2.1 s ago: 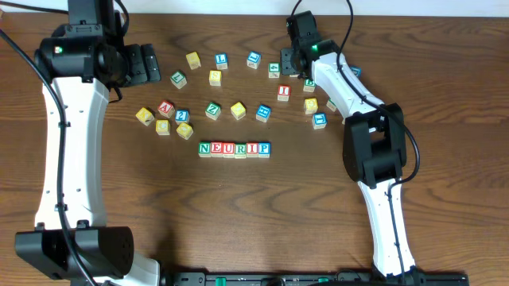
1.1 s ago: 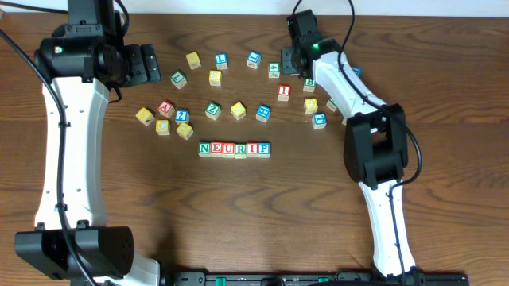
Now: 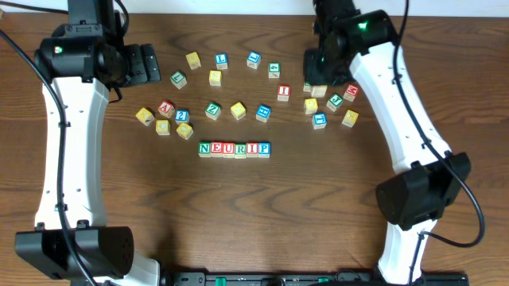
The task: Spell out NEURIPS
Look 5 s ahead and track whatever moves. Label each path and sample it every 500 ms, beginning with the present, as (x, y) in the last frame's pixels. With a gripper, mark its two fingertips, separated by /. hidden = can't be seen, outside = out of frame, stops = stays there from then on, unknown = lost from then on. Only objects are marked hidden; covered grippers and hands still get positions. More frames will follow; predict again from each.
yellow S block: (319, 88) (305, 130) (288, 142) (286, 145) (285, 146) (285, 146) (285, 146) (285, 146) (285, 149) stops
robot's right gripper: (313, 81)/(320, 81) (300, 123)/(306, 123) (283, 135)/(290, 135) (281, 140)/(289, 139) (278, 140)/(291, 140) (278, 137)/(291, 137) (296, 124)/(303, 124) (291, 132)/(294, 132) (285, 138)/(288, 138) (285, 137)/(290, 138) (299, 147)/(306, 148)

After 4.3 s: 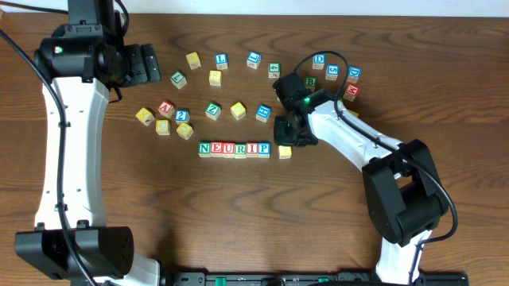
robot's right gripper: (285, 139)/(288, 140) (296, 138)/(303, 139) (296, 153)/(304, 154) (292, 153)/(300, 154) (288, 154)/(296, 154) (290, 150)/(298, 151) stops

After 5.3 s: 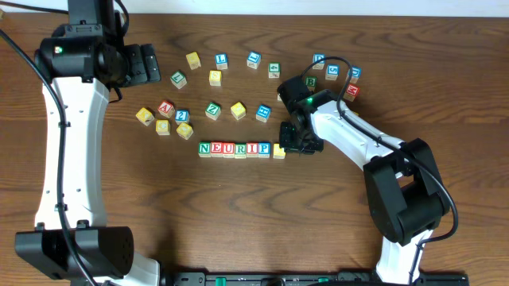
robot's right gripper: (289, 149)/(297, 149) (289, 151)/(298, 151) (286, 150)/(294, 151) (284, 148)/(292, 149) (283, 146)/(292, 147) (282, 147)/(295, 148) (306, 115)/(337, 119) (342, 128)/(387, 132) (381, 142)/(432, 147) (367, 127)/(413, 123) (363, 157)/(406, 153)

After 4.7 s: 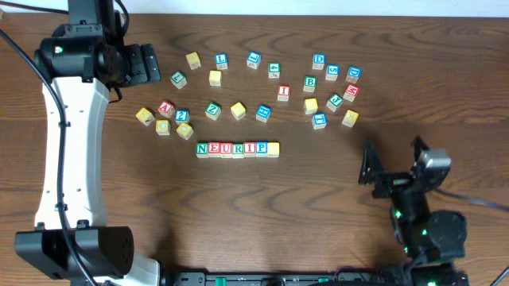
robot's left gripper: (103, 77)/(148, 69) (103, 77)/(148, 69) (103, 77)/(148, 69) (103, 77)/(148, 69) (103, 77)/(148, 69) (90, 68)/(138, 59) (103, 94)/(149, 86) (113, 144)/(159, 140) (118, 161)/(163, 158) (114, 163)/(160, 159) (119, 165)/(163, 162)
robot's right gripper: (367, 142)/(411, 138) (359, 162)/(400, 159) stops

